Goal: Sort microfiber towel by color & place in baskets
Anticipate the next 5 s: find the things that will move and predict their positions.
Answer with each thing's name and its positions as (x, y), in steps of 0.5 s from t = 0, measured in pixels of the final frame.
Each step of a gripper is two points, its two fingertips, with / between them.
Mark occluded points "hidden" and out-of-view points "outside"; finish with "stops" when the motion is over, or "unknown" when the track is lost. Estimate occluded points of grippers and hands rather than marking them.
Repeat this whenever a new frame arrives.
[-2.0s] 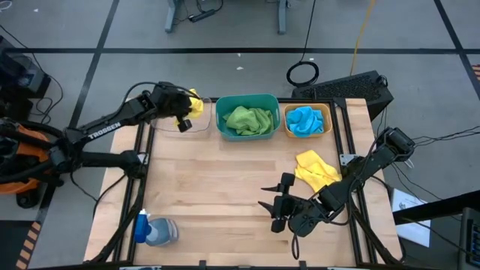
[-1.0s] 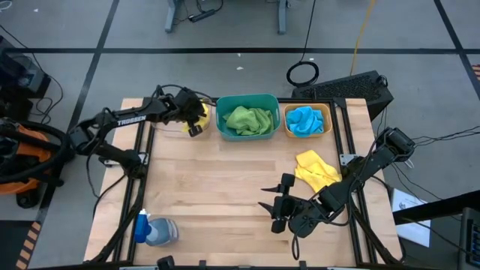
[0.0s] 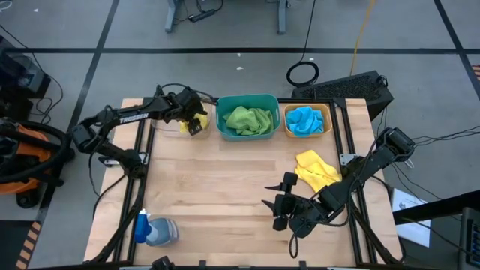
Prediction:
yellow microfiber towel: (317, 172) (317, 172) (317, 172) (319, 171) (318, 171) (301, 176) (264, 190) (263, 199) (261, 208) (260, 203) (260, 198)
robot's left gripper: (193, 111)/(198, 121) (191, 105)/(200, 117) (224, 146)/(226, 159) (234, 166)/(235, 181) (241, 170)/(242, 185) (244, 170)/(245, 185) (248, 173)/(248, 189) (248, 189)/(246, 206) (237, 213)/(238, 229) (249, 201)/(254, 220) (256, 187)/(260, 205)
robot's right gripper: (262, 200)/(265, 188) (275, 204)/(277, 193) (307, 185)/(312, 173) (313, 178)/(319, 165) (313, 179)/(316, 172) (299, 184)/(299, 184) (267, 192)/(267, 191) (276, 193)/(276, 192) (275, 208)/(275, 208) (270, 200)/(270, 200) (267, 205)/(267, 205)

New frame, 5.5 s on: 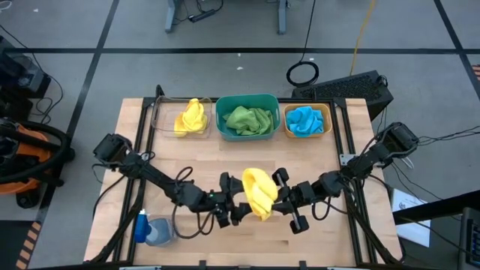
yellow microfiber towel: (259, 193) (257, 196) (242, 177) (207, 124) (184, 97) (176, 102) (173, 109) (172, 117) stops
robot's left gripper: (257, 189)/(261, 206) (260, 202)/(261, 206) (252, 193)/(252, 193) (216, 128)/(216, 128) (182, 98)/(182, 99) (174, 102)/(175, 103) (175, 110)/(175, 111) (170, 115)/(173, 121) (167, 110)/(172, 118) (178, 114)/(178, 114) (175, 115)/(176, 116)
robot's right gripper: (264, 206)/(264, 206) (263, 207)/(263, 207) (262, 206)/(260, 195) (266, 201)/(267, 185) (267, 201)/(268, 186) (267, 200)/(268, 187) (266, 197)/(267, 184) (263, 190)/(265, 178) (261, 182)/(264, 170) stops

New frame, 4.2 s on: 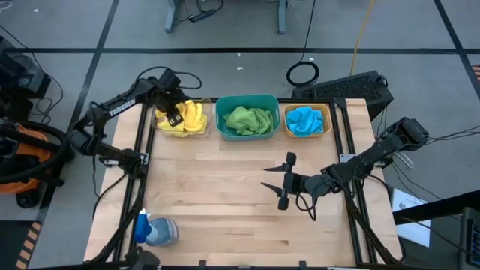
robot's left gripper: (172, 109)/(175, 115) (175, 116)/(175, 116) (176, 113)/(176, 114) (193, 131)/(193, 132) (203, 155)/(203, 155) (203, 162)/(203, 163) (199, 164)/(199, 164) (195, 166)/(195, 166) (191, 165)/(191, 165) (190, 162)/(190, 162) (187, 163)/(187, 163)
robot's right gripper: (261, 182)/(264, 170) (262, 182)/(264, 170) (261, 179)/(264, 167) (274, 172)/(274, 170) (284, 175)/(284, 175) (288, 183)/(288, 183) (291, 185)/(291, 185) (291, 180)/(291, 180) (295, 178)/(295, 178) (300, 171)/(300, 171) (307, 174)/(307, 174)

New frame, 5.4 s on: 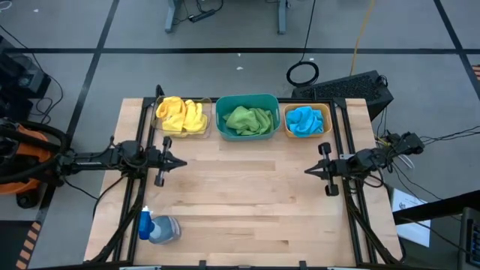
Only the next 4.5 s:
robot's right gripper: (305, 172)/(305, 172) (305, 171)/(305, 171) (303, 172)/(303, 172) (303, 172)/(303, 172) (303, 172)/(303, 172) (303, 167)/(303, 167) (302, 161)/(302, 161) (301, 165)/(301, 165) stops

